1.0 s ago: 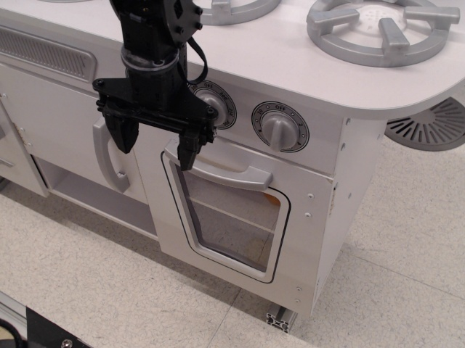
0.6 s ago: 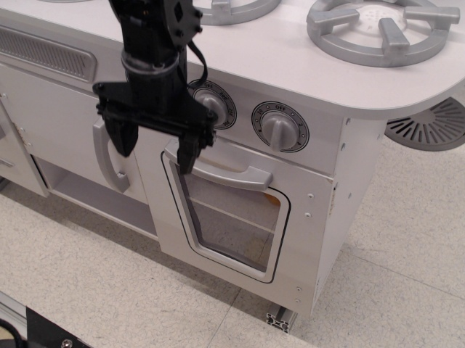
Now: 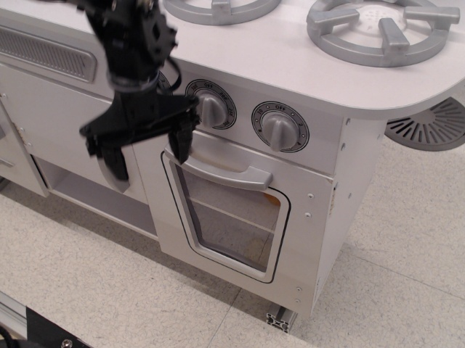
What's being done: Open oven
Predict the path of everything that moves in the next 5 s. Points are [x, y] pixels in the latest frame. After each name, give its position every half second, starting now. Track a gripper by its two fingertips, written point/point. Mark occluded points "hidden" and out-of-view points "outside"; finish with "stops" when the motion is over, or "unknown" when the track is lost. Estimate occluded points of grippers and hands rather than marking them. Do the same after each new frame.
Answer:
white oven door with window and handle: [233, 211] [233, 211] [233, 211] [233, 212] [231, 215] [220, 236] [218, 240] [217, 241] [217, 241] [215, 259] [220, 273]
black robot gripper: [123, 180]/[182, 162] [132, 203]/[173, 167] [150, 201]/[188, 164] [168, 200]/[203, 163] [166, 207]/[203, 167] [107, 214]/[159, 188] [95, 158]/[153, 142] [82, 143]/[138, 135] [86, 157]/[139, 148] [116, 205]/[173, 193] [140, 240]/[200, 226]

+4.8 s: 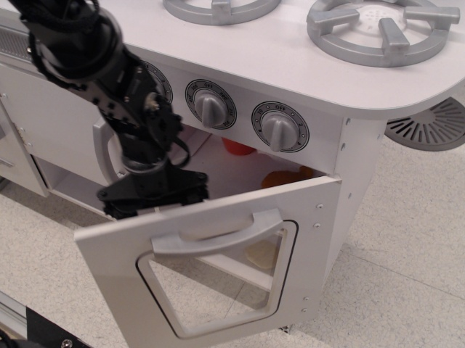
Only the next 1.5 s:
white oven door with window and handle: [214, 269] [230, 278] [247, 288] [264, 298]
black robot gripper: [133, 233]/[193, 220] [150, 250]/[209, 234] [166, 267]/[226, 248] [183, 283]/[242, 261]

